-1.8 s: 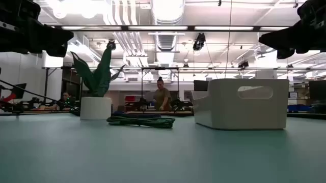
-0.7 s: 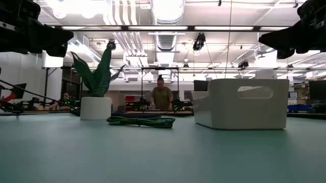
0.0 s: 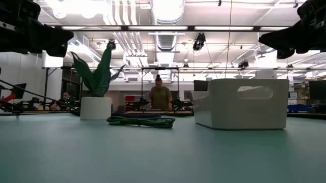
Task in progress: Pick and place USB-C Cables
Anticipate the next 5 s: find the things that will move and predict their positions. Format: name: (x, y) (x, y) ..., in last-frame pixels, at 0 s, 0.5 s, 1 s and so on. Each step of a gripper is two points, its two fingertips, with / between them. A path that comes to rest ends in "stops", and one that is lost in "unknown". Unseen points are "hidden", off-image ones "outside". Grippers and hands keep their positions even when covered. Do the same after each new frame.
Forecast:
robot's left gripper: (70, 37)/(70, 37) (70, 37)/(70, 37) (70, 37)/(70, 37) (70, 37)/(70, 37) (71, 28)/(71, 28) outside outside outside outside outside outside
robot's right gripper: (245, 54)/(244, 55) (245, 54)/(244, 55) (245, 54)/(244, 55) (245, 52)/(244, 54) (244, 40)/(243, 43) (239, 33)/(238, 36) (227, 25)/(227, 28) (199, 25)/(200, 28) (170, 30)/(172, 31) (146, 46)/(148, 47) (135, 68)/(136, 68)

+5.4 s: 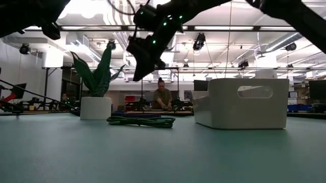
blue coiled USB-C cable: (137, 116) (137, 116) (137, 116) (137, 116) (137, 116) (137, 116) (143, 104) (152, 86) (181, 56) (194, 39) (210, 44)
robot's right gripper: (131, 85)/(132, 85) (130, 98)/(133, 98) (133, 107)/(138, 106) (136, 118)/(141, 116) (137, 119)/(141, 118) (138, 119)/(139, 119) (139, 107)/(140, 107) (150, 90)/(150, 90) (175, 63)/(176, 63) (185, 52)/(186, 52) (198, 58)/(199, 58)

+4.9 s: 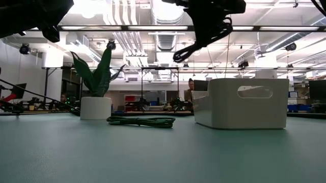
blue coiled USB-C cable: (204, 42) (233, 52) (227, 54) (226, 56) (224, 57) (223, 58) (222, 58) (222, 59) (221, 62) (221, 70) (227, 72)
robot's left gripper: (71, 3)/(71, 3) (71, 4)/(71, 4) (71, 3)/(71, 3) (71, 3)/(71, 3) (71, 3)/(71, 3) (71, 3)/(71, 3) outside stops
robot's right gripper: (194, 57)/(195, 57) (219, 66)/(220, 65) (212, 66)/(213, 66) (208, 67)/(209, 67) (210, 70)/(211, 70) (209, 70)/(210, 70) (208, 70)/(209, 70) (208, 70)/(209, 70) (207, 70)/(208, 70) (206, 81)/(207, 81) (213, 85)/(214, 85)

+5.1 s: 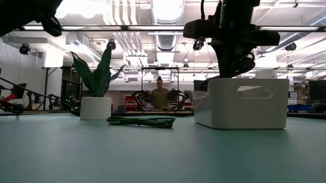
blue coiled USB-C cable: (228, 73) (228, 77) (229, 84) (230, 90) (230, 94) (231, 100) (231, 100) (231, 100) (231, 100) (231, 100) hidden
robot's right gripper: (213, 85)/(214, 85) (212, 87)/(213, 87) (214, 97)/(215, 97) (214, 99)/(215, 99) (214, 100)/(215, 100) (215, 108)/(217, 107) (215, 107)/(216, 107) (215, 107)/(217, 107) (214, 107)/(217, 107) (214, 107)/(217, 107) (211, 108)/(219, 107)

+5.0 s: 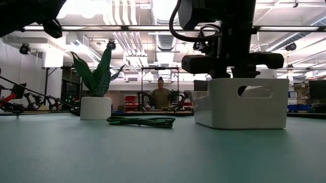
robot's left gripper: outside outside outside outside outside outside outside outside outside (82, 1)/(82, 1) outside
robot's right gripper: (211, 108)/(219, 107) (206, 100)/(217, 99) (188, 78)/(197, 78) (177, 63)/(184, 64) (170, 56)/(176, 57) (173, 49)/(177, 52) (211, 25)/(212, 29) (262, 42)/(262, 42) (229, 55)/(229, 55) outside (202, 8)/(202, 8)

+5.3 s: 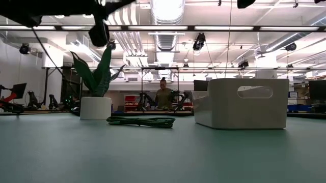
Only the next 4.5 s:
robot's left gripper: outside (114, 40)/(114, 40) outside outside outside outside outside outside outside (35, 64)/(36, 62)

